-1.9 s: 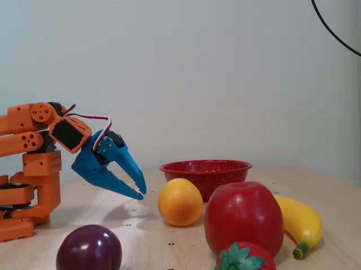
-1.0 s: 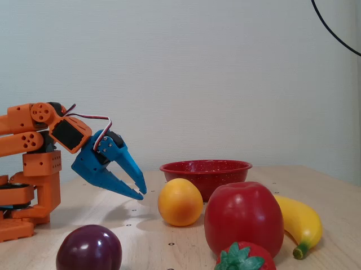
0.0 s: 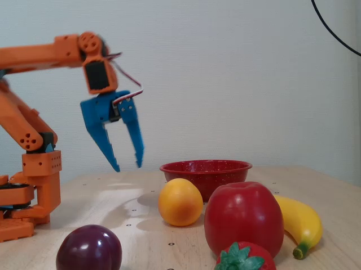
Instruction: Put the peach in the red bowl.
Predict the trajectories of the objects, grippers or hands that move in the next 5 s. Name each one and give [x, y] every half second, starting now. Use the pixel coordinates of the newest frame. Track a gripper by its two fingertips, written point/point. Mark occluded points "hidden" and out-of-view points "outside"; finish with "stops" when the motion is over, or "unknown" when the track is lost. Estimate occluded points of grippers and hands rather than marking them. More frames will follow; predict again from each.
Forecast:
blue robot gripper: [118, 172]/[139, 167] [126, 184]/[167, 172] [133, 196]/[195, 177] [140, 208]/[219, 182] [148, 219]/[224, 187] [155, 224]/[228, 187] [158, 224]/[230, 187] [160, 225]/[228, 188] [160, 225]/[226, 192] [160, 225]/[222, 196] [161, 225]/[217, 201]

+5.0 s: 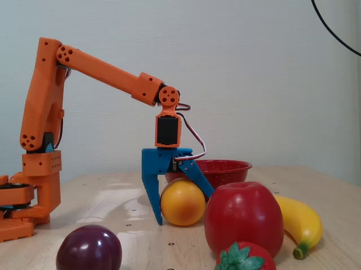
yellow-orange peach: [183, 202] [187, 197] [183, 170] [179, 133] [191, 82] [192, 102] [201, 138] [208, 170] [208, 177] [220, 177] [225, 176]
blue robot gripper: [161, 225]/[217, 201] [164, 212]/[215, 192] [161, 186]/[213, 169] [158, 151]/[210, 134] [182, 104]/[214, 71] [185, 123]/[212, 93] [185, 144]/[215, 114] [187, 146]/[211, 126] [180, 146]/[187, 138] [149, 188]/[152, 183] [145, 197]/[148, 192]

